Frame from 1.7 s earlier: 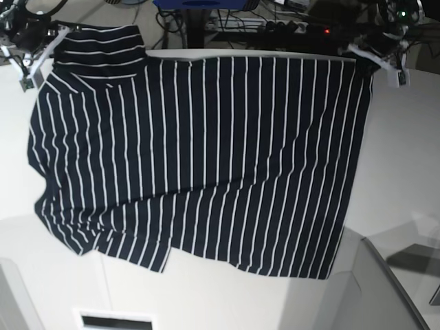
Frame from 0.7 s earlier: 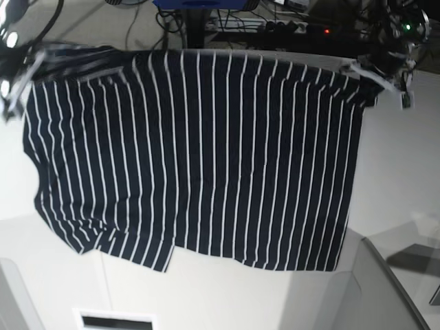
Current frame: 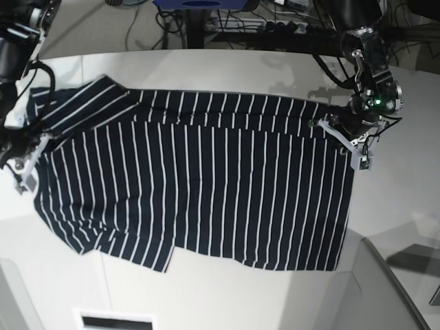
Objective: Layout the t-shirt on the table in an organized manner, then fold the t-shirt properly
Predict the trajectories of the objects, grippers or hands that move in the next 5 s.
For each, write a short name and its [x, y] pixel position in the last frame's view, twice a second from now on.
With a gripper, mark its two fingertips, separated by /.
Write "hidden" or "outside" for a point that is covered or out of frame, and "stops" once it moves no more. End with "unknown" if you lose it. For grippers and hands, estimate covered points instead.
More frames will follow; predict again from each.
navy white-striped t-shirt: [195, 175] [196, 178] [196, 181] stops
robot's left gripper: [334, 142]/[333, 142] [339, 151]/[338, 151] [340, 153]/[339, 153] [345, 157]/[344, 157] [335, 155]/[334, 155] [338, 162]/[332, 163] [390, 144]/[355, 156] [372, 111]/[356, 115] [358, 104]/[358, 104] [361, 98]/[347, 103] [358, 113]/[339, 125]
robot's right gripper: [56, 147]/[55, 148] [58, 165]/[57, 165] [64, 178]/[63, 178] [68, 186]/[68, 186] [90, 196]/[90, 196] [99, 188]/[84, 194] [62, 147]/[38, 143] [53, 116]/[40, 101] [40, 135]/[31, 118] [42, 123]/[41, 121] [44, 121]/[43, 120]

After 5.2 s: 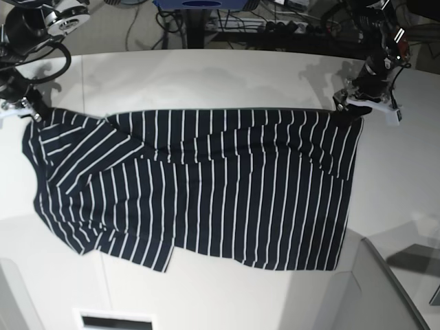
navy white-striped t-shirt: [197, 184] [197, 184] [202, 172] [208, 158] [209, 152] [210, 147] [211, 142] stops
robot's left gripper: [358, 110]/[339, 122] [343, 124]/[342, 124] [360, 120]/[359, 121] [361, 94]/[360, 94] [362, 86]/[361, 86] [363, 80]/[362, 80] [376, 76]/[369, 79] [399, 82]/[386, 88] [419, 112]/[406, 118] stops
robot's right gripper: [44, 122]/[43, 120] [46, 124]/[46, 123] [30, 143]/[29, 142] [40, 105]/[39, 105] [41, 86]/[40, 86] [40, 86]/[39, 85] [39, 95]/[24, 87] [28, 122]/[8, 115] [58, 198]/[41, 191] [64, 193]/[47, 186] [55, 185]/[54, 185]

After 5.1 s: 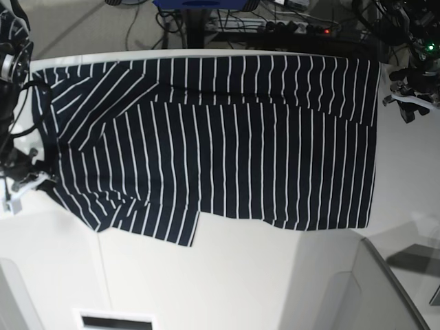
robot's left gripper: [419, 111]/[406, 117] [364, 128]/[349, 131] [275, 136]/[259, 133] [321, 139]/[305, 138] [390, 114]/[375, 117] [396, 113]/[382, 117] [396, 113]/[382, 117] [408, 134]/[395, 139] [396, 162]/[369, 170] [373, 168]/[355, 176] [370, 163]/[370, 163]
robot's right gripper: [54, 190]/[52, 189] [64, 173]/[63, 173] [70, 151]/[68, 151] [79, 141]/[56, 143] [72, 181]/[54, 177] [87, 180]/[69, 176] [84, 179]/[81, 178] [69, 192]/[68, 192] [74, 195]/[72, 195] stops

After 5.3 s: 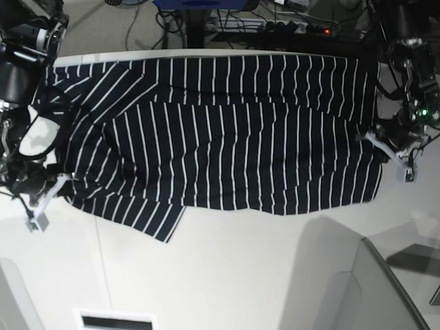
navy white-striped t-shirt: [212, 134] [211, 132] [210, 131] [210, 131] [210, 131] [211, 132] [212, 135] [213, 141] [215, 146] [213, 145] [208, 141]
robot's left gripper: [377, 159]/[376, 159] [378, 124]/[360, 123] [413, 155]/[390, 163] [390, 151]/[371, 161] [378, 173]/[360, 185] [367, 176]/[366, 176] [380, 214]/[379, 214] [391, 228]/[390, 229] [388, 229]/[387, 230] [379, 219]/[378, 219] [379, 198]/[377, 198]
robot's right gripper: [74, 194]/[72, 194] [73, 193]/[72, 193] [74, 189]/[72, 190] [76, 189]/[75, 189] [77, 188]/[76, 188] [79, 181]/[78, 181] [75, 205]/[74, 205] [75, 228]/[73, 228] [81, 235]/[80, 235] [79, 224]/[78, 224] [78, 211]/[77, 212]

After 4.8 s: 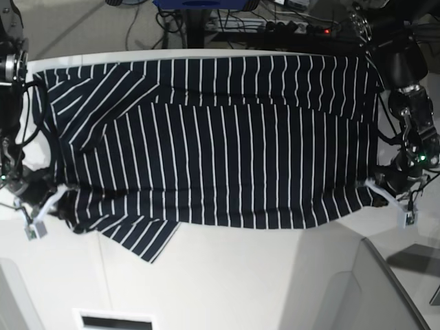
navy white-striped t-shirt: [210, 143] [204, 137] [202, 131] [199, 125] [197, 119] [197, 119] [197, 119] [196, 118] [196, 117] [195, 113] [195, 112]
robot's left gripper: [377, 202]/[376, 202] [386, 177]/[384, 177] [401, 168]/[400, 168] [392, 140]/[391, 140] [384, 132]/[383, 132] [381, 133]/[380, 133] [381, 133]/[380, 133] [381, 133]/[380, 133] [388, 137]/[387, 137] [381, 135]/[380, 135] [373, 132]/[372, 132]
robot's right gripper: [75, 218]/[74, 218] [77, 201]/[76, 202] [63, 197]/[62, 197] [61, 173]/[60, 174] [60, 192]/[36, 197] [84, 195]/[61, 200] [88, 189]/[67, 192] [73, 188]/[73, 189] [65, 167]/[64, 168] [56, 141]/[55, 141] [63, 137]/[63, 137]

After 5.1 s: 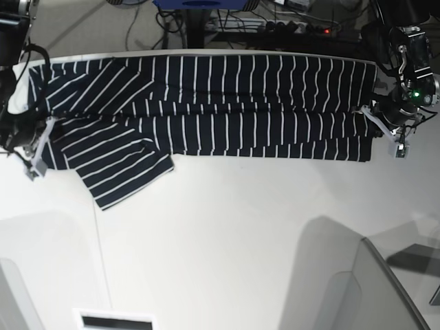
robot's left gripper: [373, 132]/[372, 132] [392, 132]/[355, 128] outside/[412, 121] outside/[415, 91] [437, 88]/[406, 94] [427, 101]/[395, 106] [407, 117]/[372, 116] [397, 119]/[380, 118] [398, 117]/[381, 117] [388, 119]/[371, 118] [387, 117]/[357, 122]
robot's right gripper: [64, 135]/[62, 136] [52, 144]/[27, 153] [88, 185]/[64, 192] [106, 193]/[84, 194] [93, 187]/[92, 187] [76, 156]/[76, 156] [93, 103]/[93, 104] [89, 92]/[89, 92] [81, 91]/[80, 91] [87, 90]/[53, 103] [67, 101]/[33, 109]

